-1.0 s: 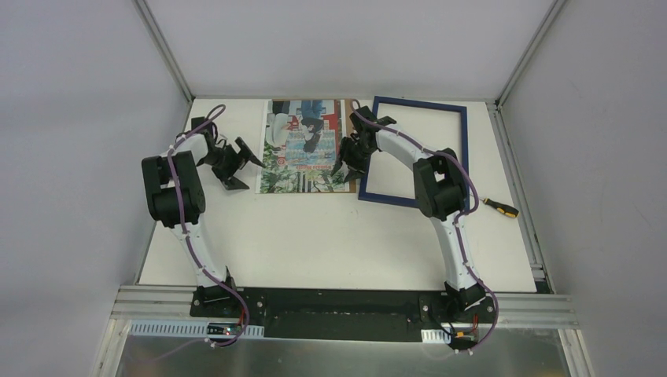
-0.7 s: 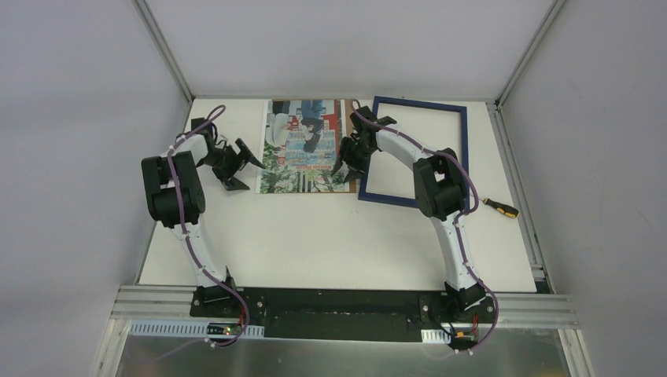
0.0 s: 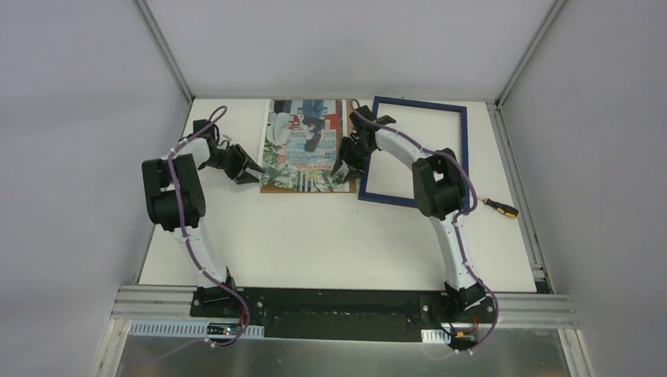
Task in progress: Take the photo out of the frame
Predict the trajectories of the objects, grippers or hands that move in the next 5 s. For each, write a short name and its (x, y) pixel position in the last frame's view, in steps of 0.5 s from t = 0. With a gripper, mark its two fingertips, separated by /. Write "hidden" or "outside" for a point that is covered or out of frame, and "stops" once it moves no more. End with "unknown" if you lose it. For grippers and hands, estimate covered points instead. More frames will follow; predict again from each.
colorful photo print: (305, 145) (306, 144) (306, 143) (306, 143) (306, 143) (305, 143) (305, 143) (305, 143) (297, 144) (243, 144) (241, 132)
robot's left gripper: (260, 178)/(265, 170) (261, 172)/(268, 158) (267, 166)/(273, 145) (265, 152)/(271, 133) (271, 151)/(273, 143) (271, 157)/(273, 153) (268, 152)/(269, 149) (268, 153)/(268, 152) (259, 156)/(259, 155) (217, 138)/(218, 137) (229, 62)/(230, 61)
robot's right gripper: (332, 176)/(344, 181) (332, 176)/(344, 181) (332, 176)/(344, 182) (332, 176)/(344, 182) (332, 176)/(344, 182) (332, 176)/(344, 182) (332, 176)/(344, 182) (331, 176)/(344, 182) (324, 174)/(345, 182) (326, 175)/(349, 184) (341, 167)/(366, 178)

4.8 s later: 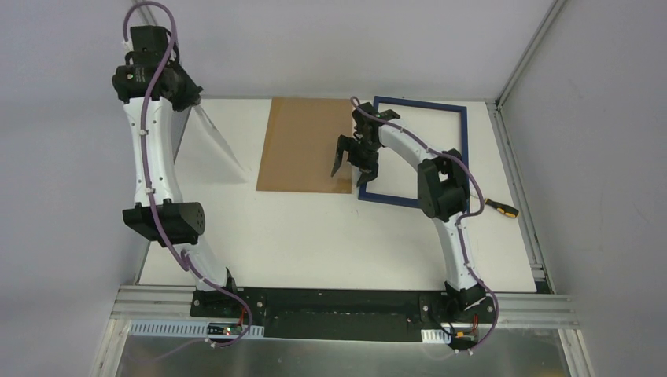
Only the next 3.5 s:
colorful photo print: (212, 144) (275, 117) (322, 107) (315, 146) stops
robot's left gripper: (197, 101)/(198, 100) (288, 43)/(288, 43) (287, 103)/(287, 102) (278, 156)/(279, 156) (273, 162)/(274, 160) (245, 168)/(259, 154) (263, 180)/(287, 172) (221, 172)/(247, 162)
robot's right gripper: (333, 175)/(357, 184) (368, 161)/(391, 176) (383, 167)/(405, 183) (384, 171)/(406, 187) (383, 175)/(405, 191) (391, 190)/(419, 201) (422, 209)/(452, 223) (474, 205)/(503, 223)

